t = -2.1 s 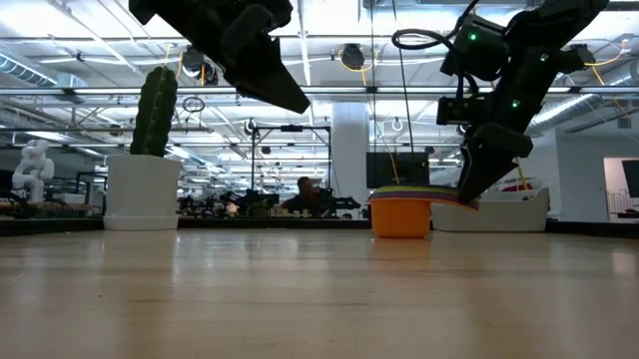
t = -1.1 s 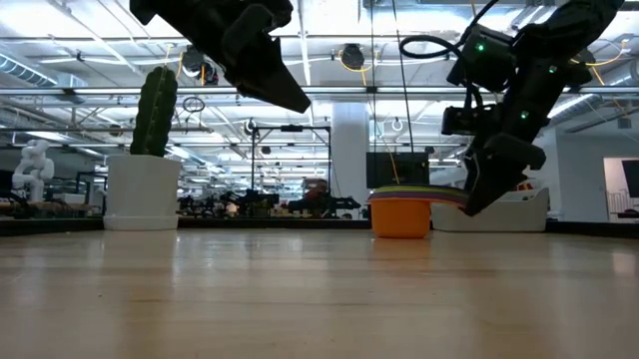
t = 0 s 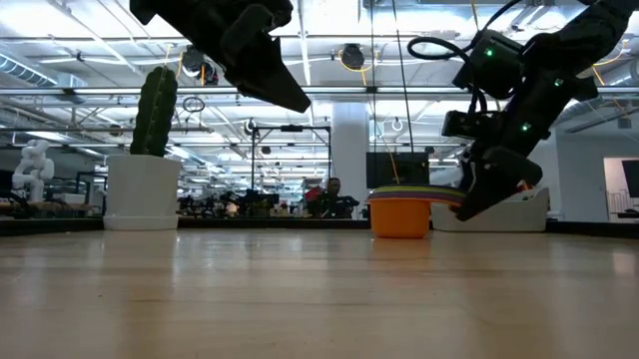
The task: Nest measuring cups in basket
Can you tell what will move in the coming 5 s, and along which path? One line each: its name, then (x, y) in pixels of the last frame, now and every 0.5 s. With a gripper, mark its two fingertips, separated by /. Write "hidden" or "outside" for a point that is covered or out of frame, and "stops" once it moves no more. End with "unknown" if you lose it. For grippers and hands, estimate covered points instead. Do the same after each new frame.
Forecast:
orange measuring cup with nested cups: (408, 215) (407, 214) (414, 210) (431, 205) (434, 197) (446, 164) (467, 170) (463, 194) (467, 204) stops
yellow measuring cup: (410, 198) (408, 197) (417, 190) (428, 187) (397, 221) stops
green measuring cup: (410, 193) (408, 192) (407, 190) hidden (392, 228) stops
dark blue measuring cup: (410, 189) (409, 188) (424, 182) (468, 185) (525, 229) (530, 229) stops
light gray plastic basket: (489, 210) (489, 210) (489, 210) (489, 210) (489, 210) (489, 210) (486, 210) (468, 209) stops
robot's right gripper: (458, 218)/(453, 211) (450, 213)/(447, 209) (450, 204)/(449, 201) (462, 188)/(462, 188) (462, 185)/(462, 185) (474, 137)/(475, 136) (491, 150)/(491, 148) (483, 167)/(483, 165) (489, 183)/(488, 177) (497, 198)/(496, 185) (496, 184)/(500, 168)

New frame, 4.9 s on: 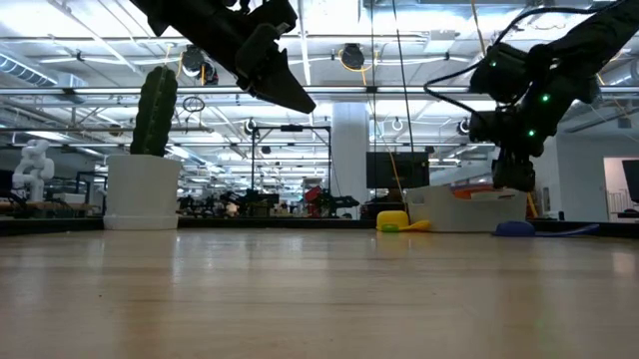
yellow measuring cup: (398, 221) (398, 221) (398, 221) (398, 221) (398, 221) (393, 187) (411, 164) (433, 142) (449, 150) (460, 170) (466, 178)
robot's left gripper: (312, 111)/(314, 109) (308, 117)/(312, 116) (307, 121)/(310, 121) (292, 147)/(295, 148) (298, 141)/(300, 142) (299, 139)/(302, 140) (301, 123)/(304, 121) (312, 85)/(313, 78) (314, 72)/(313, 63) (313, 68)/(311, 58) (310, 74)/(306, 64)
robot's right gripper: (495, 186)/(498, 170) (460, 166)/(467, 156) (415, 187)/(411, 170) (426, 223)/(419, 211) (422, 233)/(419, 227) (407, 185)/(407, 185) (432, 115)/(432, 115) (464, 97)/(464, 97) (477, 120)/(477, 120) (481, 138)/(481, 138) (490, 147)/(491, 148)

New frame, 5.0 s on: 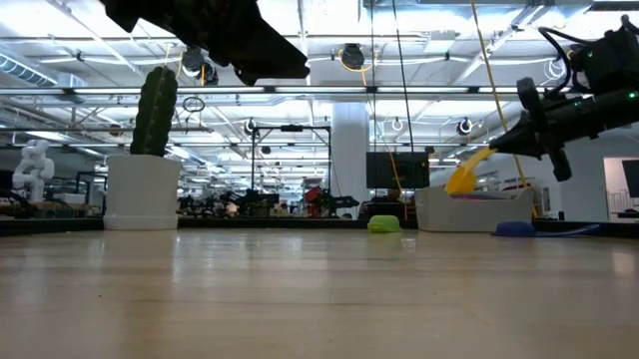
yellow measuring cup: (465, 177) (471, 202) (471, 202) (469, 201) (472, 200) stops
robot's left gripper: (310, 73)/(306, 64) (311, 72)/(308, 62) (314, 79)/(312, 72) (320, 75)/(322, 67) (320, 78)/(322, 71) (318, 84)/(320, 77) (317, 85)/(319, 78) (333, 117)/(338, 117) (326, 119)/(331, 118) (323, 124)/(328, 124) (323, 124)/(328, 123)
robot's right gripper: (490, 147)/(490, 148) (494, 150)/(501, 161) (478, 140)/(484, 153) (500, 199)/(502, 199) (513, 205)/(513, 205) (506, 186)/(506, 186) (494, 180)/(494, 180) (444, 157)/(444, 157) (384, 208)/(386, 202) (374, 235)/(374, 228) (376, 225)/(376, 225)

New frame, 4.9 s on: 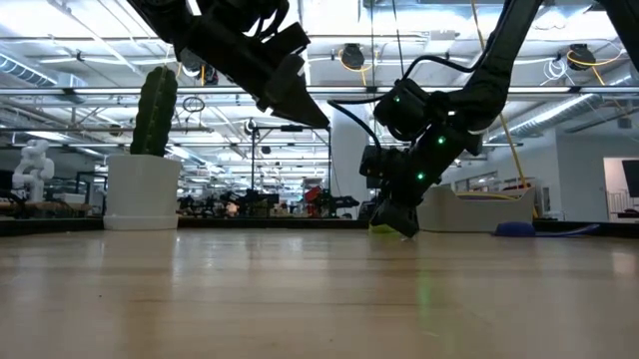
green measuring cup: (384, 224) (394, 182) (431, 135) (443, 138) (452, 154) (456, 162) (464, 167) (471, 177) (473, 180) (474, 182) (477, 184)
robot's left gripper: (323, 124)/(328, 124) (326, 121)/(330, 120) (342, 94)/(346, 91) (347, 85)/(351, 80) (349, 81)/(352, 76) (350, 79)/(353, 73) (353, 70)/(357, 64) stops
robot's right gripper: (377, 228)/(377, 227) (384, 166)/(384, 166) (432, 97)/(432, 97) (456, 80)/(456, 80) (465, 114)/(465, 114) (475, 122)/(475, 122) (485, 134)/(485, 134) (486, 143)/(487, 148) (488, 151)/(491, 157) (479, 118)/(482, 123) (487, 138)/(487, 138)

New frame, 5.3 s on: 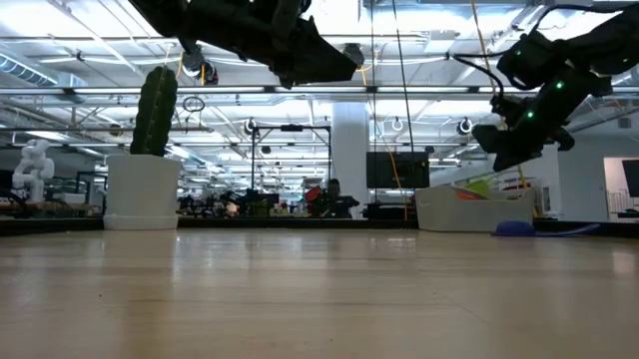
green measuring cup: (480, 185) (474, 184) (469, 183) (466, 182) (466, 182) (466, 182) (466, 182) (466, 182) (464, 180) (455, 168) (455, 171)
robot's right gripper: (495, 169)/(495, 169) (495, 166)/(495, 166) (469, 135)/(470, 135) (489, 148)/(484, 136) (483, 151)/(479, 142) (483, 157)/(483, 157) (488, 143)/(488, 142) (492, 165)/(487, 151) (486, 171)/(482, 164) (483, 143)/(483, 143) (485, 156)/(485, 156)

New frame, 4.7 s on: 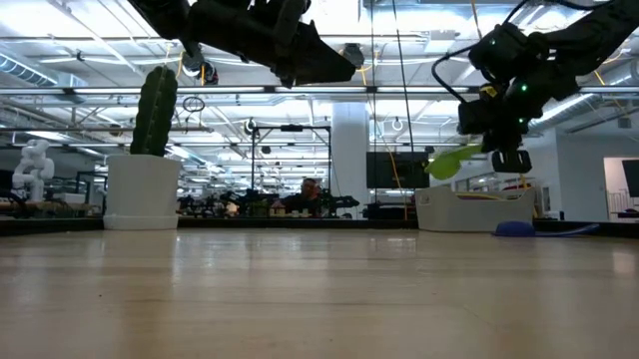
green measuring cup: (451, 164) (457, 176) (462, 183) (466, 183) (471, 194) (472, 197) (472, 197) (472, 197) (472, 197) hidden hidden
dark blue measuring cup: (530, 229) (530, 229) (530, 229) (530, 229) (530, 229) (530, 229) (530, 229) (530, 229) (530, 229) (517, 215) (504, 202)
robot's left gripper: (351, 76)/(355, 71) (351, 76)/(355, 71) (352, 75)/(355, 70) (352, 76)/(355, 71) (353, 73)/(356, 67) (355, 68)/(358, 62) (356, 66)/(358, 60) (356, 65)/(359, 59) (359, 59)/(360, 52) stops
robot's right gripper: (483, 150)/(483, 149) (484, 161)/(484, 160) (490, 171)/(488, 162) (507, 173)/(505, 153) (512, 162)/(513, 143) (556, 177)/(543, 168) (596, 193)/(578, 180) (616, 209)/(592, 191) (614, 233)/(588, 214) (604, 227)/(598, 223) (573, 216)/(573, 216)

